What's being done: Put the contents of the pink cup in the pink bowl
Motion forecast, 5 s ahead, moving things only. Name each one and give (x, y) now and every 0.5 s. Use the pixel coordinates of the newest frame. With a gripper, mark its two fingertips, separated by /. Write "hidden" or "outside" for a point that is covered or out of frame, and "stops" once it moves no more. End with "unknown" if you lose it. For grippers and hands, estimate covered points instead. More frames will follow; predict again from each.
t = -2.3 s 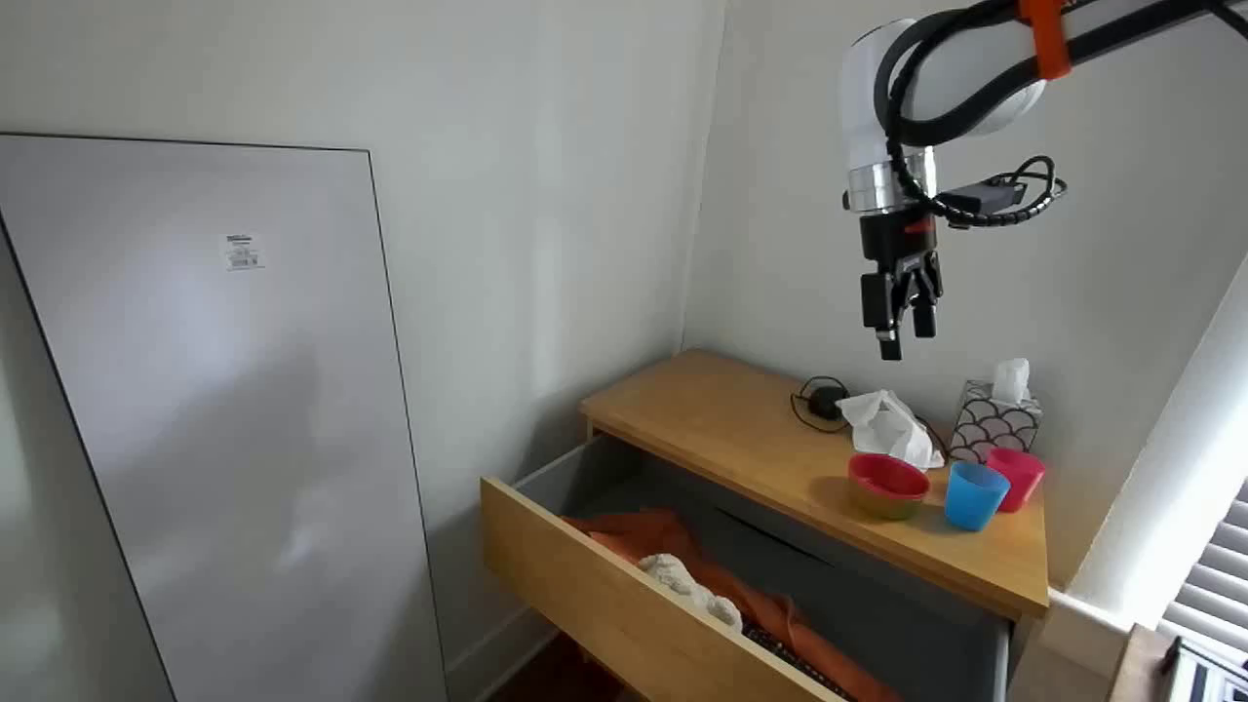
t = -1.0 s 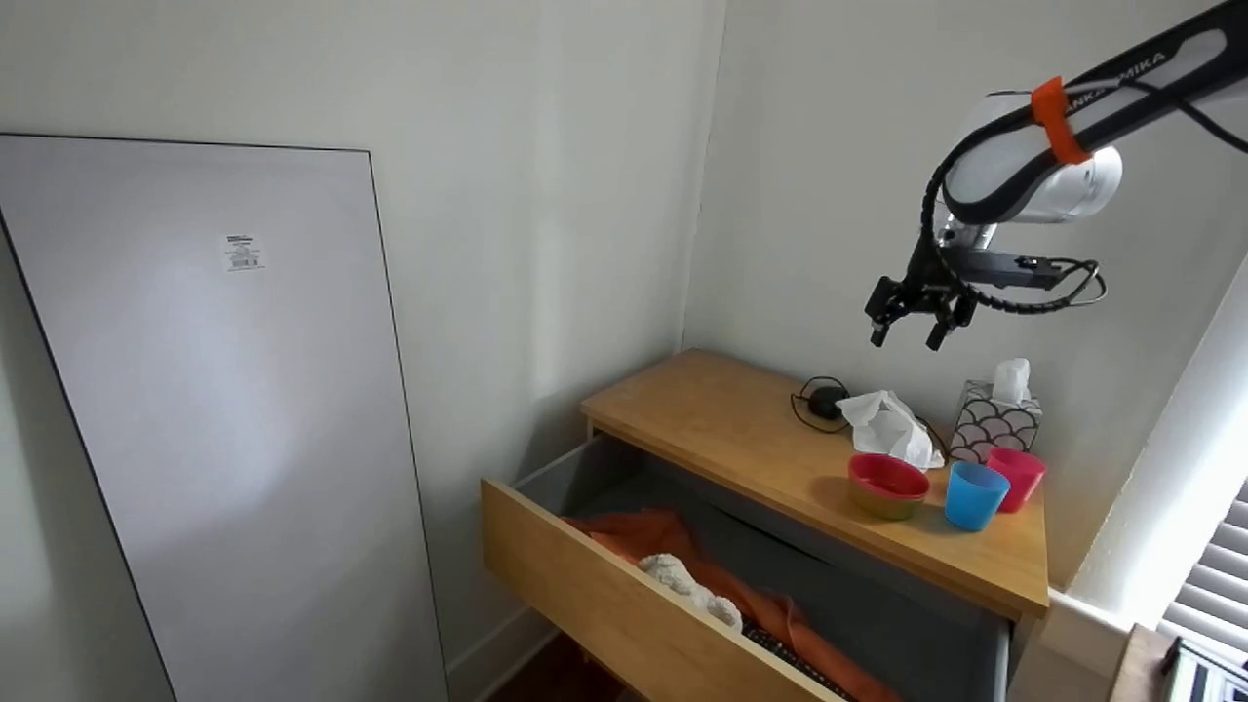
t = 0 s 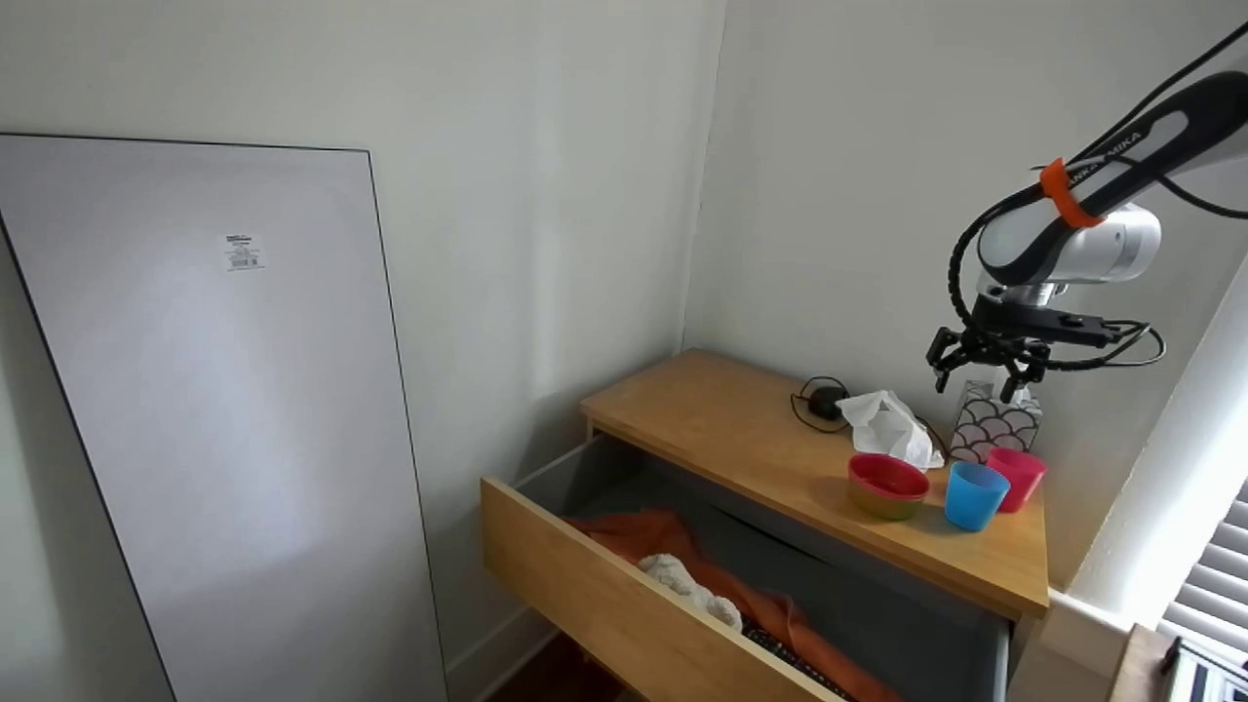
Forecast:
pink cup: (1012, 480) (1012, 480) (1012, 480) (1012, 480) (1012, 480) (1007, 478) (987, 454) (970, 438) (955, 427) (968, 443) (979, 431)
gripper: (1002, 400)/(942, 392) (1004, 400)/(944, 392) (1033, 427)/(971, 418) (1031, 445)/(969, 434) (1004, 457)/(967, 449) (984, 459)/(981, 458) (971, 440)/(968, 440) (950, 399)/(947, 399) (943, 407)/(941, 407) (960, 421)/(958, 421) (973, 406)/(972, 405)

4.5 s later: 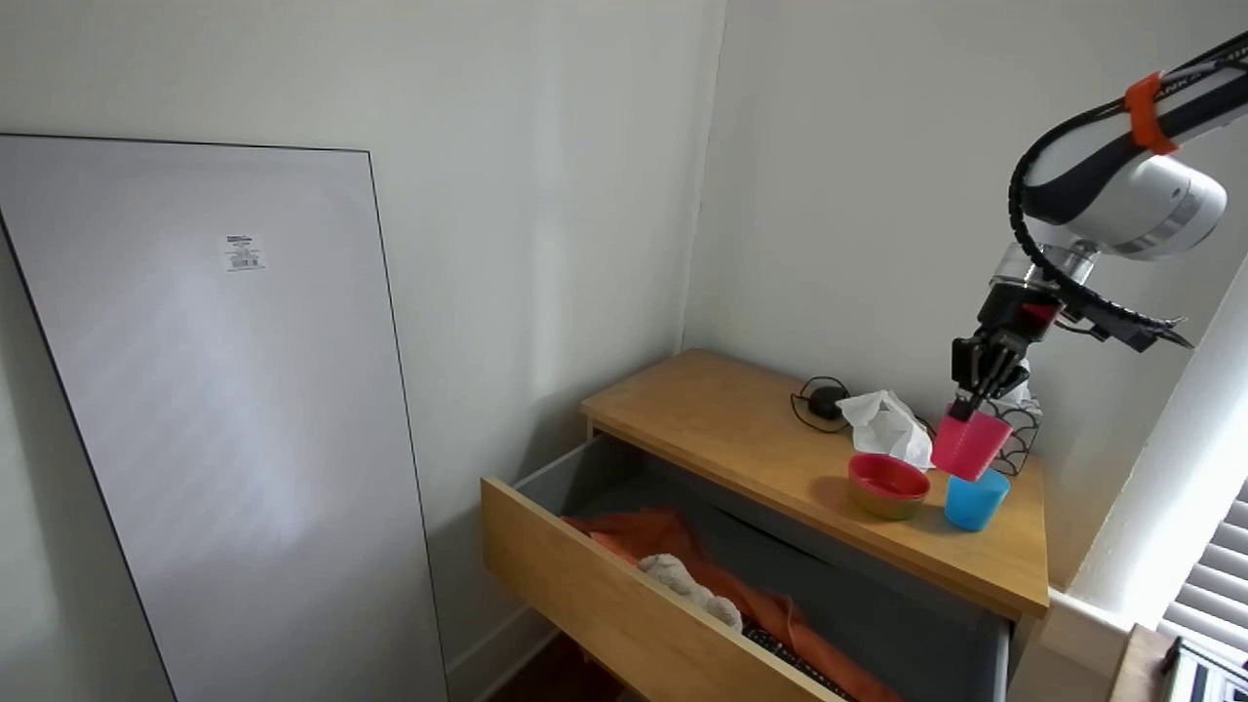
pink cup: (969, 445) (978, 431) (967, 437) (957, 433) (929, 424) (923, 412) (917, 401) (912, 390) (909, 387) stops
gripper: (961, 421)/(960, 420) (974, 406)/(972, 404) (960, 414)/(959, 412) (953, 410)/(952, 408) (928, 401)/(927, 399) (912, 392)/(911, 390) (918, 382)/(918, 380) (924, 369)/(924, 367) (921, 365)/(921, 363) (914, 368)/(915, 366) (907, 369)/(908, 367)

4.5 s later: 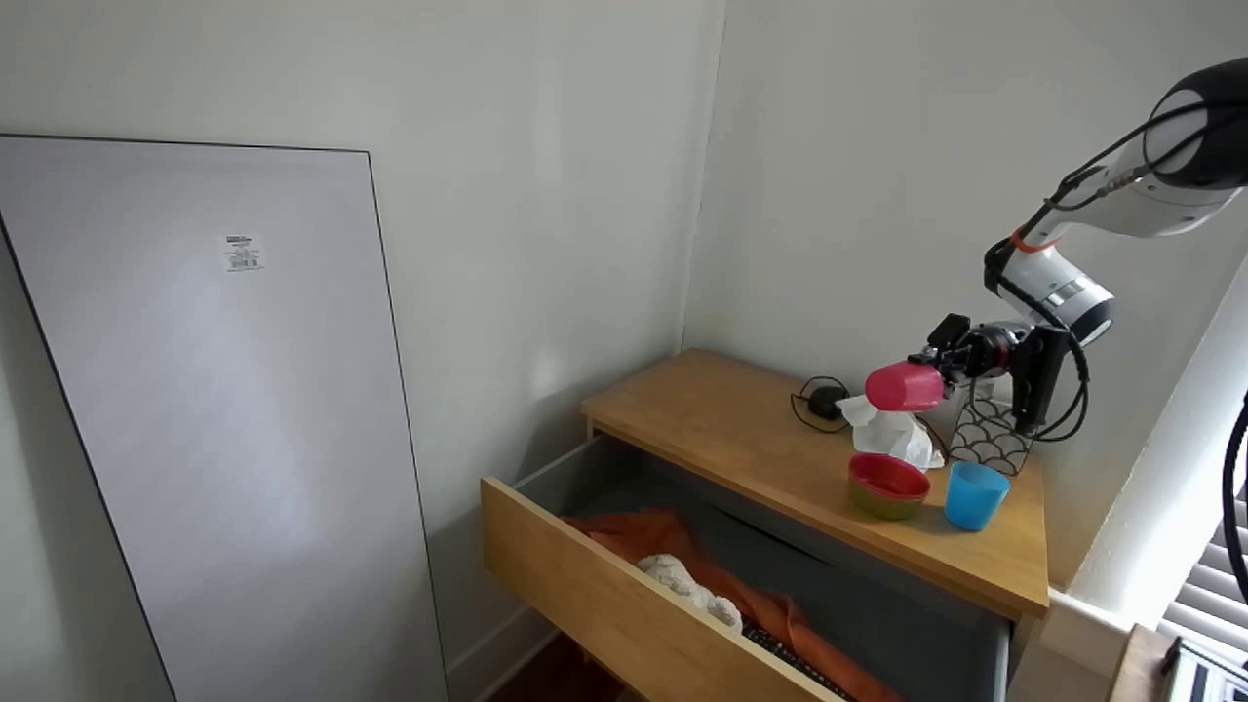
pink cup: (905, 386) (900, 386) (896, 386) (888, 383) (865, 379) (840, 392) (831, 409) (854, 417) (850, 424) (844, 431) (838, 437)
gripper: (915, 368)/(915, 365) (907, 370)/(908, 367) (906, 368)/(906, 366) (902, 363)/(902, 361) (870, 352)/(870, 350) (842, 373)/(841, 372) (828, 394)/(826, 394) (844, 408)/(842, 409) (858, 420)/(857, 421) (840, 424)/(839, 425) (827, 420)/(816, 425)

